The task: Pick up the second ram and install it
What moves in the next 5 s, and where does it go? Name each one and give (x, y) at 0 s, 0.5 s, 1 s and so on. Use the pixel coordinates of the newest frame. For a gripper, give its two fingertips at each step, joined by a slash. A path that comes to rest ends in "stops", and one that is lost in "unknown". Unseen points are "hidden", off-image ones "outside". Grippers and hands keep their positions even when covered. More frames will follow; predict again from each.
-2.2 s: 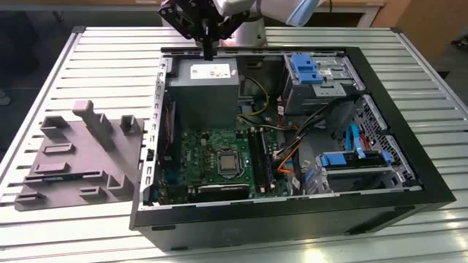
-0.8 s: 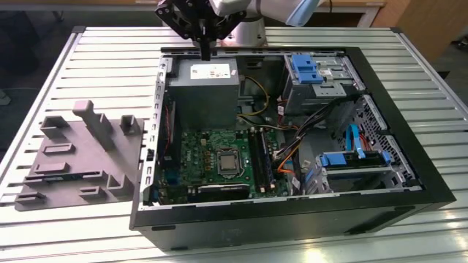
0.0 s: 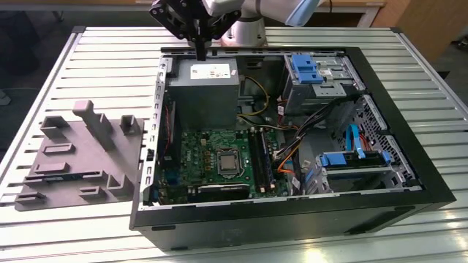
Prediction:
gripper: (202, 60)/(202, 60) (199, 60)/(199, 60) (196, 60)/(196, 60) (193, 61)/(192, 61) (189, 61)/(189, 61) (185, 61)/(184, 61) (180, 61)/(179, 61) (174, 61)/(174, 61) (168, 61)/(168, 61) (162, 61)/(162, 61) (156, 61)/(156, 61)

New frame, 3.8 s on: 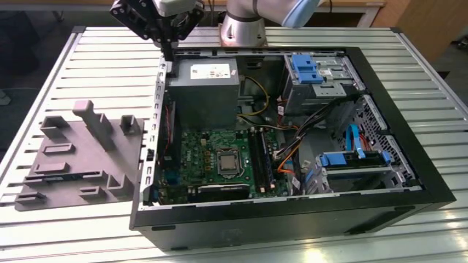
gripper: (171, 61)/(170, 61) (165, 61)/(165, 61) (159, 61)/(158, 61) (153, 62)/(153, 62) (149, 62)/(148, 62) (145, 62)/(145, 62) (141, 62)/(141, 62) (138, 62)/(137, 62) (134, 62)/(133, 62) (131, 62)/(130, 62) (127, 62)/(127, 62)

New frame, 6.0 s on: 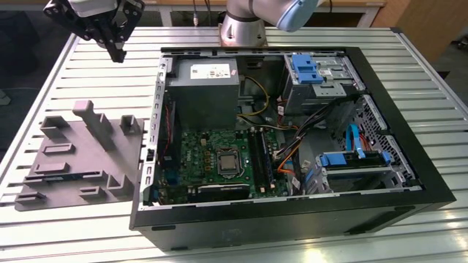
gripper: (119, 62)/(119, 62) (114, 63)/(114, 63) (109, 63)/(108, 63) (103, 63)/(102, 63) (97, 63)/(96, 63) (90, 63)/(90, 63) (84, 63)/(84, 63) (78, 63)/(78, 63) (72, 64)/(72, 64) (67, 64)/(66, 64) (61, 64)/(61, 64)

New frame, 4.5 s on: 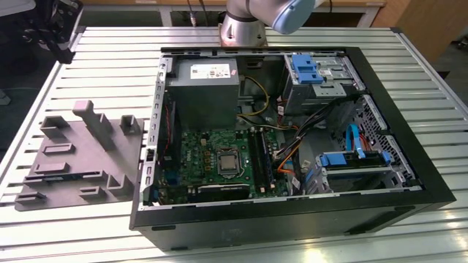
gripper: (67, 64)/(66, 64) (61, 64)/(61, 64) (56, 64)/(55, 64) (50, 64)/(49, 64) (44, 64)/(43, 64) (38, 64)/(37, 64) (32, 64)/(31, 64) (26, 65)/(25, 65) (22, 66)/(22, 66) (19, 68)/(19, 68) (18, 72)/(17, 72)

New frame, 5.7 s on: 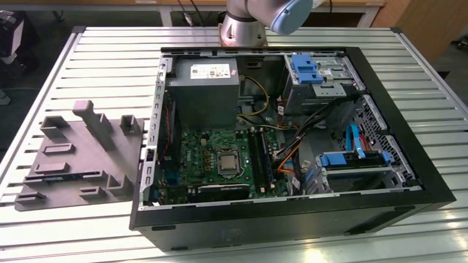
gripper: (16, 78)/(16, 78) (15, 84)/(14, 84) (14, 90)/(13, 90) (14, 95)/(13, 95) (15, 101)/(14, 101) (16, 105)/(16, 105) (18, 110)/(17, 110) (19, 114)/(19, 114) (21, 118)/(21, 118) (24, 122)/(23, 122) (27, 125)/(26, 125)

